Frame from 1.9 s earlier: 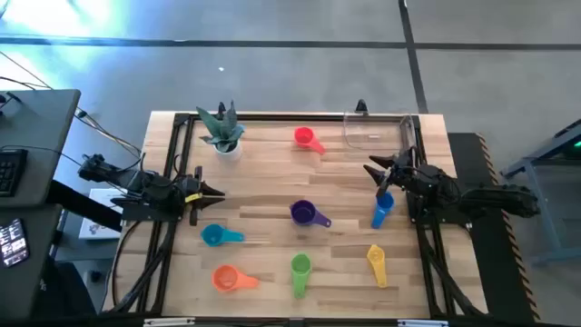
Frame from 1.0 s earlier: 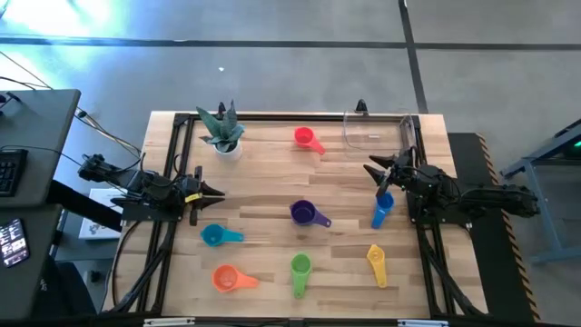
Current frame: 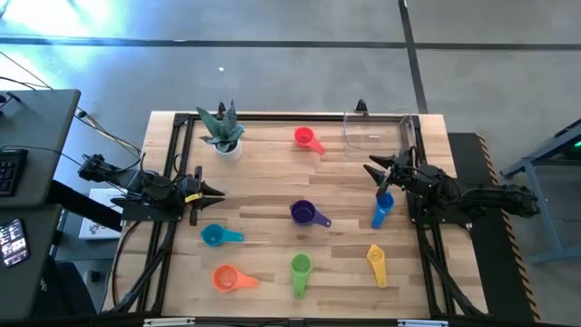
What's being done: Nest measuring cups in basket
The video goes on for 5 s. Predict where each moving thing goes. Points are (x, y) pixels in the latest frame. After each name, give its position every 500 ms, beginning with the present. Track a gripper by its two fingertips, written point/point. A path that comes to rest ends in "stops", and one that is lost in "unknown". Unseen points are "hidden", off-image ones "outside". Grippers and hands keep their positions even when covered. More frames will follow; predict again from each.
robot's left gripper: (225, 196)/(225, 199) (225, 196)/(225, 199) (225, 196)/(225, 199) (225, 195)/(225, 198) (220, 183)/(219, 186) (224, 183)/(224, 186) (220, 210)/(220, 212) (223, 231)/(224, 235) (223, 248)/(223, 252) (219, 257)/(219, 262) (224, 260)/(224, 267)

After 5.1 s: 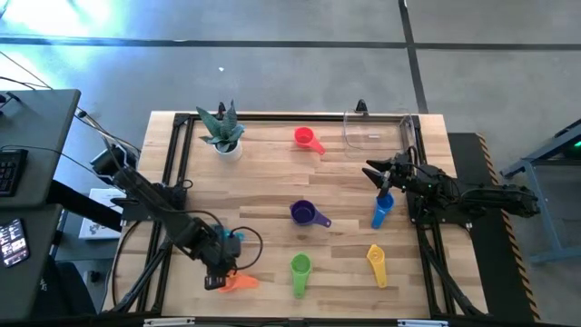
orange measuring cup: (232, 279) (232, 279) (232, 279) (237, 275) (272, 252) (295, 210) (304, 195) (305, 203) (305, 213) stops
robot's left gripper: (225, 262)/(225, 269) (226, 262)/(226, 269) (227, 262)/(227, 268) (230, 264)/(231, 264) (266, 238)/(266, 239) (289, 196)/(289, 196) (300, 180)/(300, 180) (301, 190)/(301, 190) (302, 199)/(301, 199) stops
robot's right gripper: (363, 169)/(366, 162) (363, 169)/(366, 162) (363, 169)/(366, 162) (363, 168)/(366, 162) (363, 168)/(366, 162) (363, 167)/(367, 161) (367, 158)/(371, 155) stops

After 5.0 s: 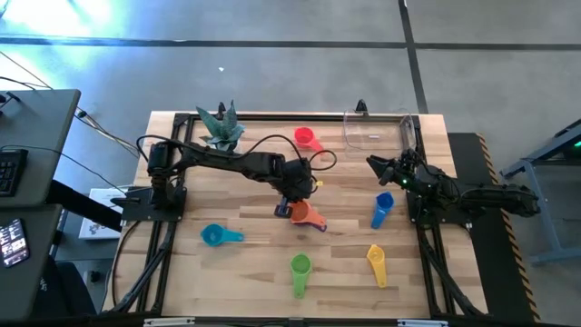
robot's left gripper: (302, 200)/(302, 201) (299, 196)/(298, 199) (295, 186)/(294, 189) (270, 164)/(269, 167) (251, 149)/(251, 151) (249, 149)/(250, 151) (249, 154)/(249, 157) (258, 149)/(259, 151) stops
robot's right gripper: (367, 158)/(371, 156) (367, 159)/(371, 156) (367, 157)/(370, 155) (375, 145)/(377, 142) (361, 130)/(367, 126) (331, 120)/(339, 114) (312, 108)/(319, 102) (305, 112)/(312, 107) (306, 121)/(313, 115) (306, 129)/(312, 123) (308, 129)/(313, 122)

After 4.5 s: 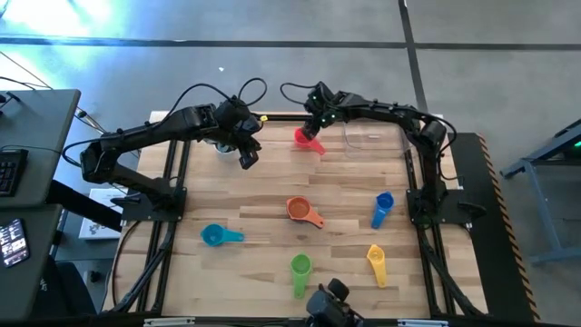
red measuring cup: (308, 140) (308, 140) (308, 140) (309, 139) (311, 139) (309, 153) (318, 166) (323, 183) (315, 194) (306, 206) (305, 209)
robot's right gripper: (306, 129)/(312, 123) (308, 129)/(313, 122) (308, 134)/(313, 127) (310, 131)/(311, 130) (311, 131)/(311, 131) (307, 142)/(307, 142) (318, 155)/(318, 155) (324, 172)/(324, 172) (315, 185)/(315, 185) (307, 194)/(307, 194) (306, 198)/(306, 198)

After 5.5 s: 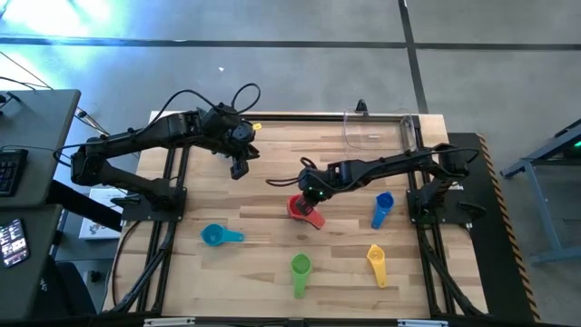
robot's left gripper: (258, 153)/(259, 155) (252, 157)/(253, 160) (229, 184)/(229, 187) (213, 209)/(212, 212) (210, 216)/(209, 219) (213, 216)/(212, 221) (214, 214)/(213, 220) (215, 217)/(214, 222) (213, 219)/(212, 224) (216, 220)/(215, 225) (219, 223)/(217, 228)

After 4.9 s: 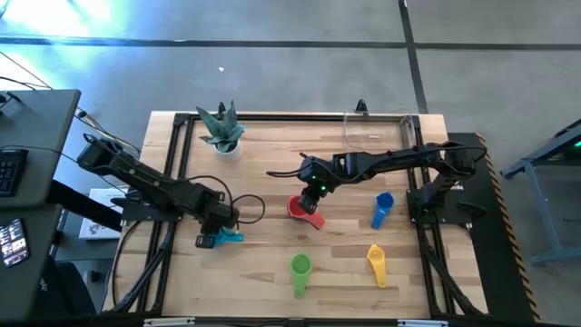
teal measuring cup: (220, 235) (220, 235) (222, 234) (247, 219) (284, 195) (301, 199) (302, 205) (301, 206) stops
robot's left gripper: (218, 224)/(217, 229) (218, 222)/(217, 227) (218, 225)/(218, 226) (243, 211)/(243, 211) (283, 182)/(283, 182) (303, 186)/(303, 186) (302, 194)/(302, 194) (302, 194)/(302, 194) (301, 195)/(301, 195) stops
robot's right gripper: (300, 199)/(302, 195) (300, 199)/(302, 195) (300, 199)/(302, 195) (304, 177)/(306, 174) (313, 148)/(317, 146) (318, 137)/(322, 136) (324, 140)/(328, 139) stops

